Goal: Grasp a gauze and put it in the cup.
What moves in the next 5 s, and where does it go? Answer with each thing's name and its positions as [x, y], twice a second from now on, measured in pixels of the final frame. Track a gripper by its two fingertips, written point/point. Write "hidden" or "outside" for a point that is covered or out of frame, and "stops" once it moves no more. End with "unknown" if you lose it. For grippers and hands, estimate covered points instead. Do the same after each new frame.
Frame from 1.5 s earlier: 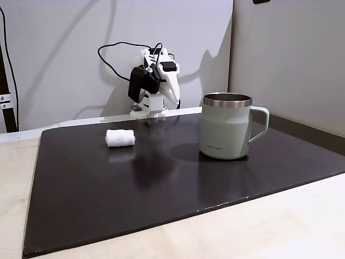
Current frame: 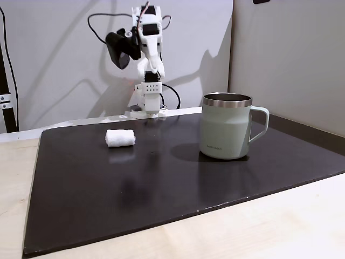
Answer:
white gauze roll: [120, 138] [120, 138] [120, 138] [120, 138] [121, 135] [120, 127] [128, 90] [160, 81] [192, 72] [222, 72] [227, 76]
white robot gripper: [155, 71]/[162, 77] [128, 83]/[134, 88] [115, 115]/[126, 113] [116, 140]/[126, 132] [119, 144]/[126, 137] [119, 135]/[125, 129] [126, 97]/[132, 92] [160, 87]/[162, 85] [194, 77]/[193, 79] [226, 76]/[222, 79] [234, 79]/[226, 85]

